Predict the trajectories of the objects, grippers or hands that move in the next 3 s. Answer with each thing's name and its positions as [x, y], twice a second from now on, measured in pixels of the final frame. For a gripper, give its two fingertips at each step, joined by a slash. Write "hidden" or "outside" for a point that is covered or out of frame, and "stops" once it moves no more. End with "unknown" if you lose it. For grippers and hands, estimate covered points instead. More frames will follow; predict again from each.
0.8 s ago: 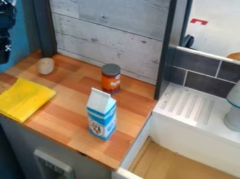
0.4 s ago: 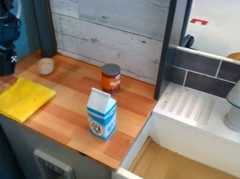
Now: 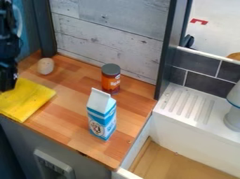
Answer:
yellow folded cloth: [22, 100] [22, 100] [26, 102] [35, 109] [43, 115] [53, 114] [60, 113]
black robot gripper: [0, 82]/[6, 90] [3, 94]/[16, 102] [8, 103]/[26, 112] [16, 111]/[34, 118] [24, 118]/[43, 124] [35, 116]/[52, 121] [41, 115]/[58, 118]

